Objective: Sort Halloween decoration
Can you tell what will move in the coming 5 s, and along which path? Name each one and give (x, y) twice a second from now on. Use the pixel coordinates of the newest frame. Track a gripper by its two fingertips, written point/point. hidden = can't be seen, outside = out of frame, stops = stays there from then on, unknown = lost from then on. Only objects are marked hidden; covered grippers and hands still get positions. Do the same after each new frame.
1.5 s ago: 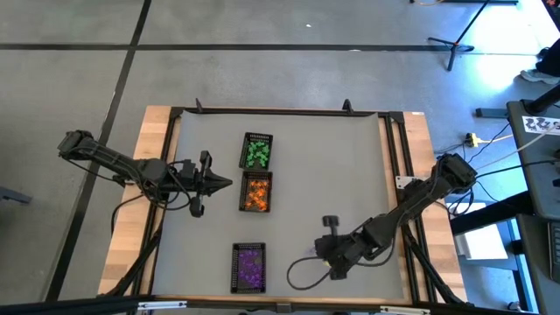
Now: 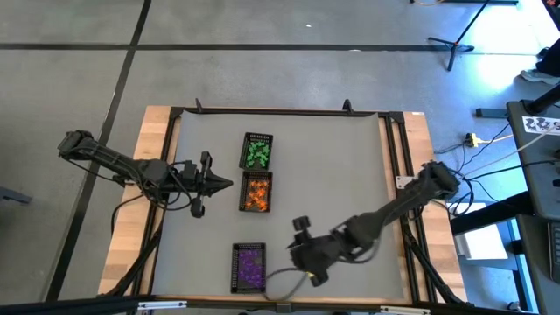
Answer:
robot's left gripper: (232, 184)/(232, 184) (233, 184)/(233, 184) (233, 182)/(233, 182) (217, 160)/(217, 160) (199, 151)/(199, 151) (194, 150)/(194, 150) (215, 170)/(215, 170) (216, 174)/(216, 174) stops
robot's right gripper: (290, 258)/(287, 248) (320, 220)/(320, 214) (340, 216)/(340, 211) (339, 207)/(339, 202) (335, 193)/(333, 188) (360, 168)/(359, 163) (354, 171)/(354, 166) (350, 167)/(352, 162) stops

